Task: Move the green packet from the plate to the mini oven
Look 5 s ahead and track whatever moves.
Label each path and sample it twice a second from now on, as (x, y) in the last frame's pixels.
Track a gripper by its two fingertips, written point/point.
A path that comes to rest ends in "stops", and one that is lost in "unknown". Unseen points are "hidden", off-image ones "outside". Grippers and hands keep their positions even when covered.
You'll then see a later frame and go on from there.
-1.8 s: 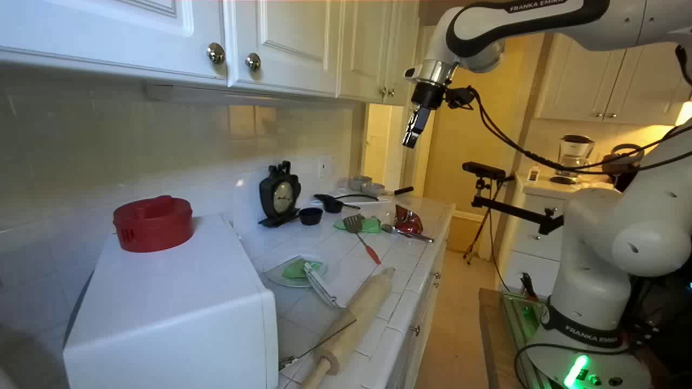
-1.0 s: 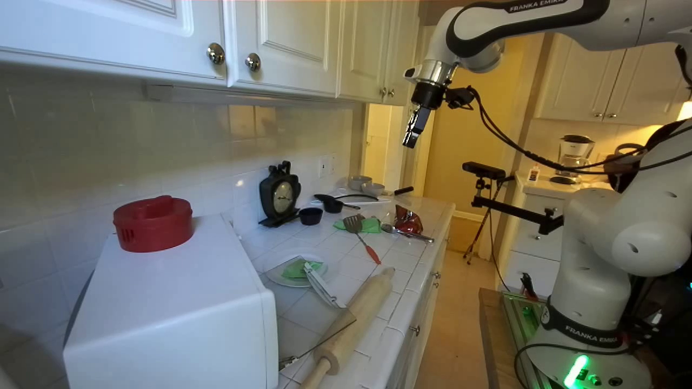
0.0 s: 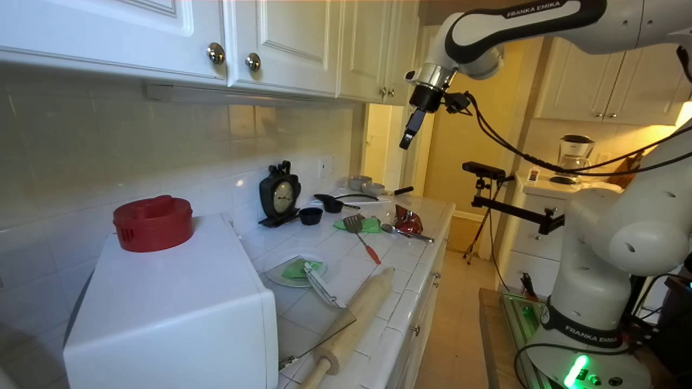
gripper: (403, 148)/(403, 149) (385, 164)/(381, 162) (363, 193)/(357, 189) (347, 213)/(340, 211) (345, 216)/(339, 215) (338, 236)/(330, 237) (324, 243)/(314, 243) (302, 244)/(293, 244) (297, 252)/(288, 252) (304, 256)/(293, 257) (320, 257)/(306, 255)

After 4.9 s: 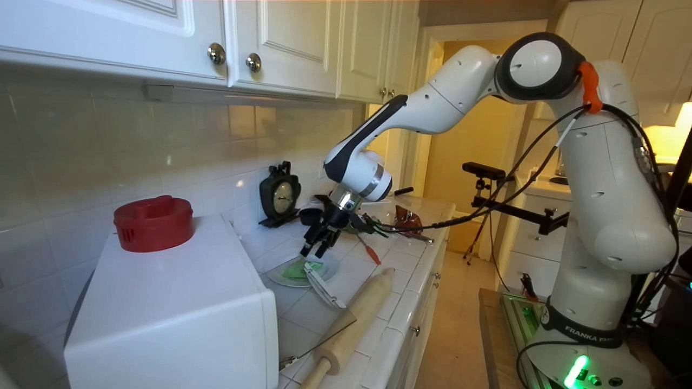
green packet: (303, 269) (303, 269) (304, 268) (304, 268) (305, 268) (306, 268) (305, 268) (307, 266) (320, 257) (339, 242) (349, 251)
gripper: (318, 257)/(304, 255) (319, 258)/(309, 257) (314, 257)/(311, 257) (316, 259)/(312, 258) (326, 263)/(313, 259) (323, 261)/(313, 258) (318, 259)/(316, 259) (317, 258)/(317, 258) (332, 244)/(331, 244) (339, 222)/(338, 222) (336, 210)/(336, 210)

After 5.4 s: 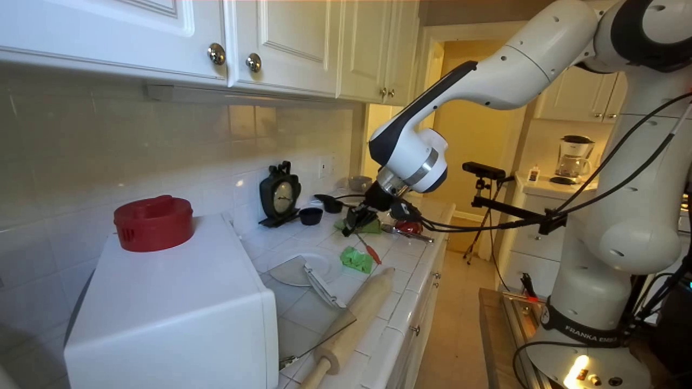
gripper: (345, 235)/(345, 235) (369, 259)/(369, 259) (389, 266)/(389, 266) (389, 229)/(389, 229) (381, 213)/(381, 214) (381, 229)/(381, 229) (377, 233)/(374, 235) (366, 233)/(362, 237) (351, 239)/(348, 243) (345, 244)/(342, 247) (346, 250)/(342, 252)

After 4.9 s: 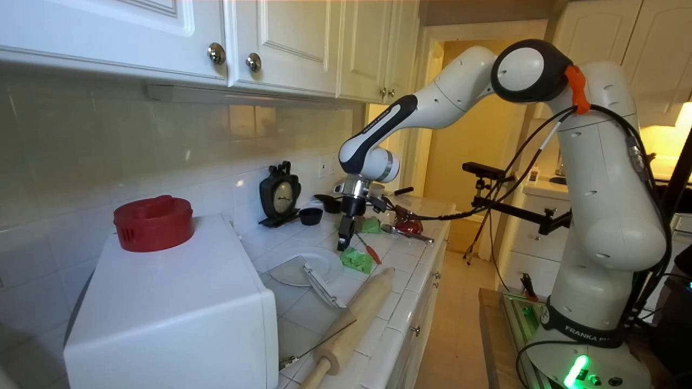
green packet: (357, 259) (357, 260) (357, 260) (358, 257) (360, 253) (352, 250) (326, 248) (299, 246) (286, 262) (276, 263) (253, 263)
gripper: (346, 249)/(341, 251) (355, 252)/(350, 254) (357, 253)/(355, 254) (355, 254)/(355, 254) (359, 249)/(359, 249) (361, 237)/(361, 237) (339, 217)/(339, 217) (300, 234)/(300, 234) (285, 252)/(285, 252) (277, 253)/(277, 253) (246, 253)/(246, 253)

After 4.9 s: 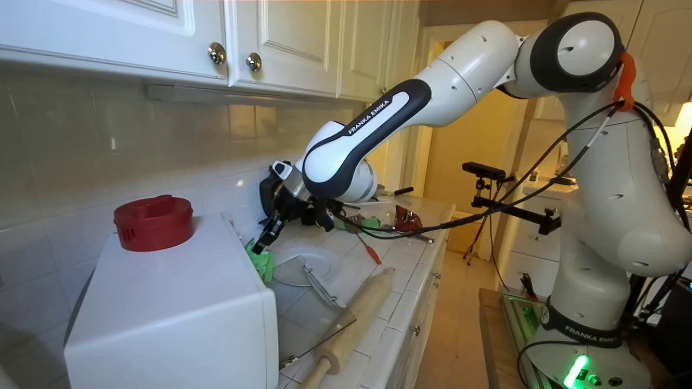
green packet: (258, 263) (245, 264) hidden hidden hidden (262, 270) (255, 266) (244, 261) hidden hidden hidden
round red container: (154, 224) (142, 227) (129, 231) (126, 231) stops
gripper: (255, 251)/(255, 251) (227, 262)/(227, 262) (207, 270)/(207, 271) (208, 271)/(208, 272) (243, 278)/(243, 279) (262, 265)/(262, 265) (261, 262)/(261, 262) (251, 252)/(251, 252) (223, 262)/(223, 263) (204, 268)/(204, 269) (193, 281)/(193, 284)

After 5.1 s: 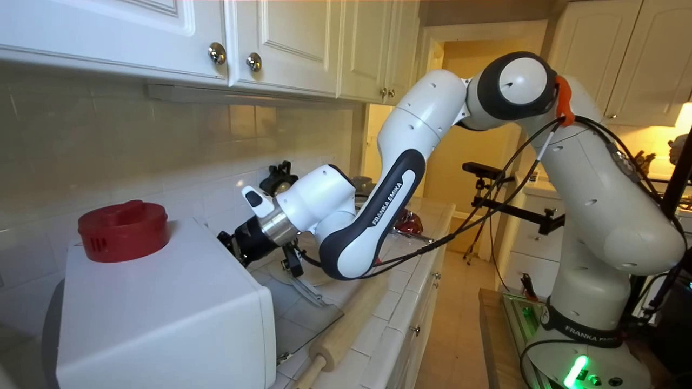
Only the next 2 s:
gripper: (191, 281)/(192, 287) (199, 255)/(198, 278) (230, 266)/(228, 296) (288, 277)/(280, 302) (325, 261)/(306, 276)

